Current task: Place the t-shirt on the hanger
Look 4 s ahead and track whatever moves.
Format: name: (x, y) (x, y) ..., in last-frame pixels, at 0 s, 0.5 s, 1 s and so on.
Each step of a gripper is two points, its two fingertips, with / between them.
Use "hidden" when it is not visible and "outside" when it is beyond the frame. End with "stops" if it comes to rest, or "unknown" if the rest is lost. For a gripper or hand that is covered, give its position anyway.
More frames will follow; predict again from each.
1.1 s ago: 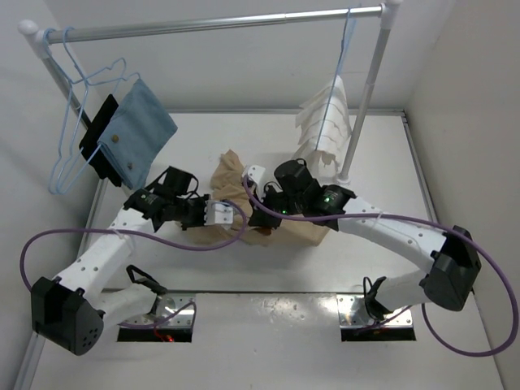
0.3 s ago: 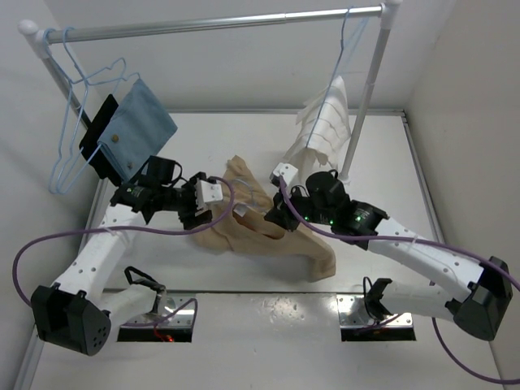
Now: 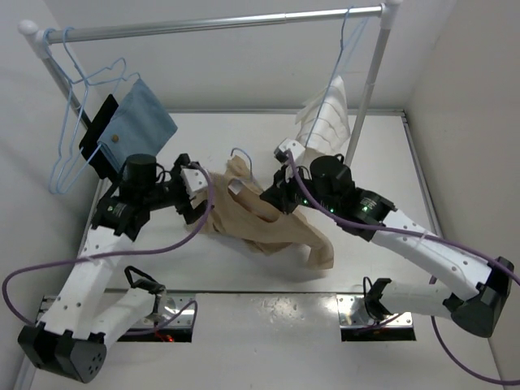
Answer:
tan t-shirt: (260, 217) (261, 187) (263, 160) (272, 145) (274, 149) (276, 153) stops
light blue wire hanger: (249, 193) (254, 144) (261, 98) (278, 71) (281, 71) (285, 81) (286, 85) stops
robot's left gripper: (201, 175)/(214, 205) (186, 152)/(209, 181) (186, 158)/(209, 186) (188, 164)/(210, 191) (188, 165)/(210, 193) (187, 167)/(209, 194) (189, 170)/(210, 197) (183, 197)/(205, 218) (168, 205)/(193, 221)
robot's right gripper: (261, 194)/(262, 193) (256, 147)/(257, 146) (267, 97)/(269, 96) (286, 62)/(288, 62) (286, 58)/(287, 58) (286, 76)/(293, 76) (282, 98)/(322, 93) (325, 172)/(358, 170) (334, 234)/(361, 246)

